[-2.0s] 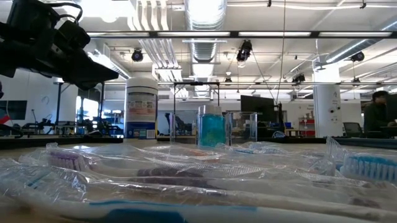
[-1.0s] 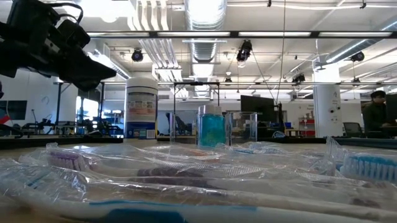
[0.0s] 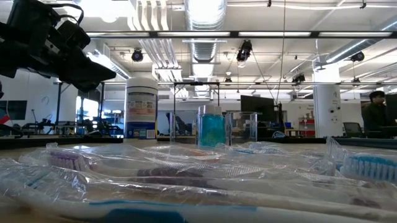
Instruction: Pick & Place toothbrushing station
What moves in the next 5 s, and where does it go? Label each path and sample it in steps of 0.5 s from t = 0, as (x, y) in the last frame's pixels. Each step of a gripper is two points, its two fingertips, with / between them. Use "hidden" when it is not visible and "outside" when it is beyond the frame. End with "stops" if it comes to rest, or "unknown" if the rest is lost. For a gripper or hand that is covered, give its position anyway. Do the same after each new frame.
small blue mouthwash bottle: hidden hidden hidden hidden hidden hidden (248, 43) (222, 72) (218, 88) (218, 99) (220, 111)
robot's right gripper: outside outside outside outside outside (347, 16)/(339, 22) (246, 27)/(243, 30) (227, 62)/(223, 64) (223, 76)/(219, 78) (221, 82)/(218, 84) (223, 96)/(219, 97)

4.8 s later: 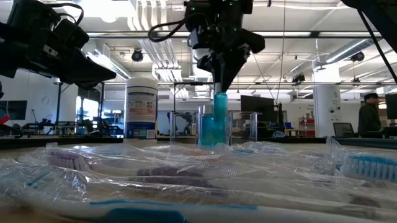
small blue mouthwash bottle: (220, 107) (220, 118) (221, 123) stops
robot's left gripper: (113, 70)/(112, 70) (113, 70)/(112, 70) (112, 71)/(112, 71) (112, 71)/(112, 71) (112, 71)/(112, 71) (112, 71)/(112, 71) (115, 70)/(115, 70) (117, 71)/(116, 70) (118, 64)/(118, 64) (118, 60)/(118, 60) (118, 61)/(117, 61)
robot's right gripper: (223, 90)/(219, 91) (222, 100)/(219, 101) (223, 105)/(219, 106) (225, 105)/(217, 106) (237, 83)/(230, 87) outside outside (289, 6)/(289, 6) (303, 12)/(303, 12) (305, 24)/(305, 25) (305, 40)/(305, 40)

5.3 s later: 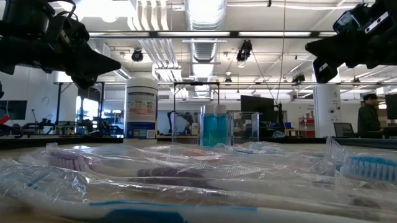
wrapped blue and white toothbrush: (320, 149) (320, 149) (320, 149) (320, 149) (320, 149) (298, 127) (262, 89) (230, 57) (216, 51) (204, 45) (203, 42)
robot's left gripper: (117, 62)/(117, 61) (117, 64)/(117, 63) (117, 64)/(117, 63) (117, 64)/(117, 63) (117, 64)/(116, 63) (116, 64)/(116, 63) (117, 64)/(117, 63) (124, 57)/(123, 57) (147, 31)/(145, 24) (172, 28)/(171, 20) (188, 24)/(189, 16)
robot's right gripper: (305, 48)/(305, 48) (316, 86)/(316, 86) (323, 103)/(322, 105) (320, 126)/(316, 132) (331, 163)/(324, 161) (329, 159)/(328, 159) (281, 102)/(280, 102) (221, 59)/(221, 59) (207, 56)/(207, 56) (200, 42)/(200, 43) (197, 37)/(198, 37)

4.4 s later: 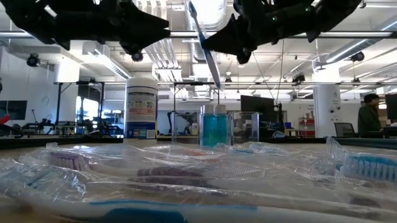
wrapped blue and white toothbrush: (205, 45) (203, 42) (202, 39) (201, 36) (190, 33) (172, 41) (169, 63) (174, 83) (179, 102) (180, 109) (180, 109)
robot's left gripper: (168, 31)/(167, 23) (186, 25)/(186, 18) (194, 26)/(196, 18) (195, 17)/(195, 16) (184, 9)/(184, 9) (159, 29)/(158, 29) (170, 47)/(170, 47) (179, 75)/(179, 75) (180, 90)/(180, 90) (178, 94)/(178, 92) (170, 87)/(171, 82)
robot's right gripper: (201, 45)/(201, 46) (198, 37)/(198, 38) (197, 37)/(198, 37) (197, 36)/(197, 37) (201, 29)/(202, 35) (235, 21)/(234, 26) (271, 38)/(271, 38) (275, 51)/(275, 51) stops

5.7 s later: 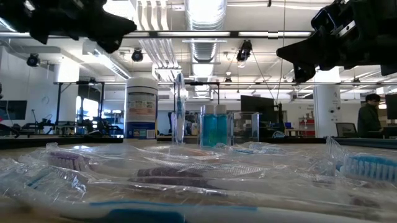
wrapped blue and white toothbrush: (314, 152) (314, 152) (314, 152) (314, 152) (314, 152) (314, 152) (314, 152) (314, 152) (314, 152) (314, 152) (312, 124)
robot's left gripper: (132, 25)/(131, 23) (118, 52)/(118, 52) (113, 56)/(113, 56) (112, 60)/(111, 59) (111, 66)/(110, 66) (111, 63)/(111, 62) stops
robot's right gripper: (275, 53)/(275, 53) (275, 53)/(275, 53) (275, 53)/(275, 53) (276, 58)/(276, 58) (285, 89)/(285, 90) (309, 74)/(309, 74) (316, 109)/(313, 113) (313, 129)/(304, 141) (323, 144)/(314, 151) (329, 165)/(321, 166) (325, 162)/(324, 162)

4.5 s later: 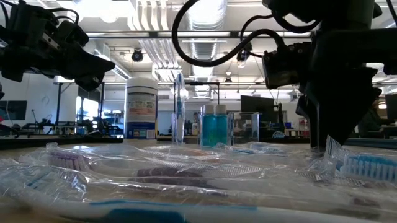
wrapped blue and white toothbrush: (314, 152) (312, 122) (282, 74) (222, 32) (195, 32) (189, 27) (189, 26) (188, 26) (183, 25) (171, 27) (164, 30)
robot's left gripper: (112, 62)/(111, 61) (112, 62)/(111, 62) (113, 51)/(113, 50) (117, 43)/(116, 43) (140, 39)/(135, 29) (167, 31)/(163, 21) (183, 18)/(178, 6) (183, 10)/(181, 4) (181, 10)/(181, 9) (168, 11)/(167, 10) (161, 18)/(160, 17)
robot's right gripper: (329, 165)/(322, 166) (325, 161)/(324, 161) (269, 54)/(268, 54) (205, 17)/(205, 18) (188, 31)/(188, 31) (182, 21)/(182, 21) (181, 20)/(181, 20) (181, 17)/(181, 18) (183, 14)/(184, 18) outside/(215, 4) outside

